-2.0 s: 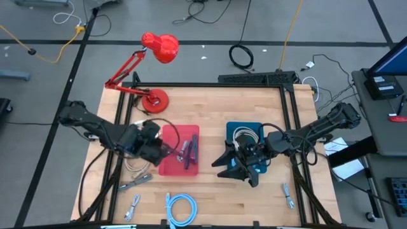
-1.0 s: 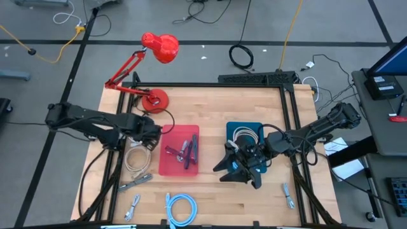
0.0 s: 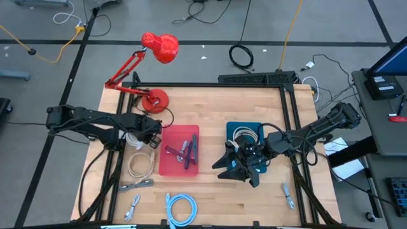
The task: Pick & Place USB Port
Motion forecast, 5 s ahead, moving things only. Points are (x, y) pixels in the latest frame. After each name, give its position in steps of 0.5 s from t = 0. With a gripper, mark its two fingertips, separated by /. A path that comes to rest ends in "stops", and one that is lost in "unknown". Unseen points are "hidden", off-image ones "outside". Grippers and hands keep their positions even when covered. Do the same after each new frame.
white coiled cable: (139, 135) (150, 127) (171, 144) (184, 154) (187, 152) (185, 152) (180, 156) (186, 158) (190, 158) (194, 158) (208, 151)
robot's left gripper: (146, 139)/(147, 140) (155, 131)/(156, 132) (174, 163)/(174, 164) (183, 171)/(184, 173) (186, 169)/(186, 171) (184, 170)/(184, 172) (181, 174)/(182, 176) (189, 175)/(189, 177) (189, 175)/(189, 176) (193, 173)/(193, 175) (189, 173)/(191, 180)
robot's right gripper: (218, 176)/(213, 168) (214, 173)/(211, 166) (205, 151)/(206, 149) (204, 153)/(207, 153) (197, 155)/(198, 156) (196, 153)/(197, 155) (197, 151)/(196, 153) stops

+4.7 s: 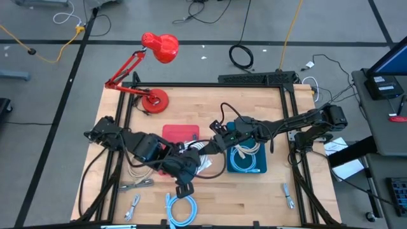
white coiled cable: (196, 157) (216, 147) (233, 139) (237, 145) (241, 149) stops
robot's left gripper: (194, 173)/(194, 175) (184, 163)/(185, 171) (159, 169)/(159, 176) (159, 174)/(159, 180) (160, 171)/(160, 177) (158, 173)/(159, 179) (159, 172)/(159, 178) (158, 171)/(159, 177) (160, 168)/(160, 174) (154, 155)/(157, 159) (131, 148)/(134, 150)
robot's right gripper: (196, 153)/(196, 153) (196, 151)/(196, 151) (242, 135)/(242, 135) (244, 141)/(244, 141) (243, 146)/(245, 147) (248, 142)/(251, 142) (251, 134)/(256, 135) (254, 90)/(256, 87) (254, 69)/(257, 65) (226, 140)/(228, 134) (220, 137)/(222, 131)

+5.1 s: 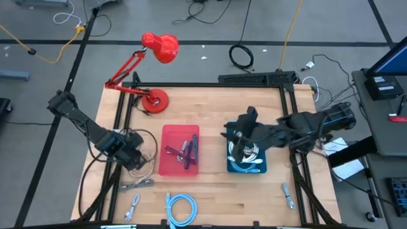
robot's left gripper: (136, 152)/(139, 155) (136, 147)/(139, 157) (143, 162)/(146, 172) (134, 190)/(136, 199) (130, 201)/(137, 207) (135, 211)/(140, 217) (146, 206)/(148, 212) (132, 193)/(126, 198) (126, 209)/(119, 214) (129, 209)/(123, 214) (136, 206)/(136, 207)
robot's right gripper: (220, 133)/(223, 127) (218, 133)/(221, 126) (218, 133)/(221, 126) (218, 130)/(221, 124) (217, 129)/(220, 123) (217, 130)/(220, 124) (216, 130)/(219, 124) (216, 130)/(219, 124) (215, 131)/(219, 126) (207, 137)/(209, 130) (217, 135)/(218, 128)

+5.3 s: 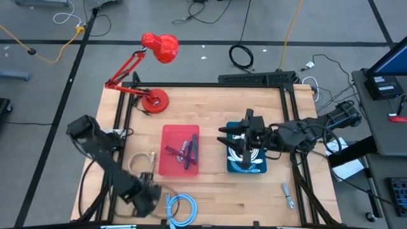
silver bundled cable: (139, 205) (170, 161) (172, 158) (170, 160) stops
robot's left gripper: (148, 197)/(148, 197) (175, 156)/(175, 156) (175, 151)/(175, 152) (167, 150)/(168, 151) (175, 155)/(180, 158) (172, 149)/(172, 149) (179, 148)/(179, 148) (185, 143)/(185, 143) (187, 142)/(187, 142) (172, 159)/(172, 159) (140, 181)/(141, 181)
robot's right gripper: (217, 137)/(218, 130) (216, 141)/(217, 134) (215, 143)/(216, 136) (215, 145)/(217, 138) stops

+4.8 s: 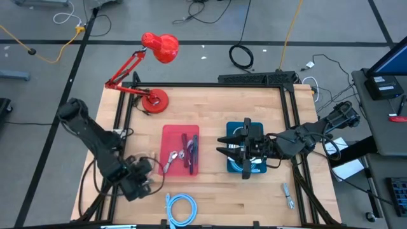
dark gray bundled cable: (136, 185) (136, 185) (136, 185) (136, 187) (144, 188) (167, 155) stops
robot's left gripper: (147, 177)/(147, 177) (144, 188)/(145, 191) (146, 184)/(147, 191) (146, 182)/(147, 187) (154, 191)/(154, 191) (170, 138)/(171, 138) (172, 145)/(173, 145) (179, 143)/(184, 145) (175, 188)/(172, 192) (137, 175)/(140, 182) (142, 170)/(146, 176)

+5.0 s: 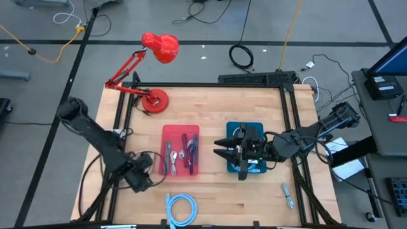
beige coiled cable: (141, 165) (141, 165) hidden (184, 127) (220, 140) (232, 142) (237, 139) (239, 138) (241, 138) (242, 137) (244, 146)
robot's left gripper: (142, 170)/(146, 176) (145, 171)/(147, 174) (153, 171)/(153, 172) (193, 132)/(193, 133) (224, 155)/(224, 156) (240, 155)/(241, 156) (235, 141)/(235, 142) (238, 141)/(239, 142) (239, 147)/(240, 148) (238, 147)/(239, 149) (238, 154)/(241, 159)
robot's right gripper: (213, 149)/(214, 143) (214, 150)/(214, 143) (214, 149)/(214, 143) (215, 154)/(215, 147) (241, 161)/(242, 154) (267, 137)/(271, 133) (257, 142)/(260, 141) (239, 136)/(242, 135) (239, 135)/(241, 134) (239, 135)/(239, 135) (243, 135)/(243, 135)

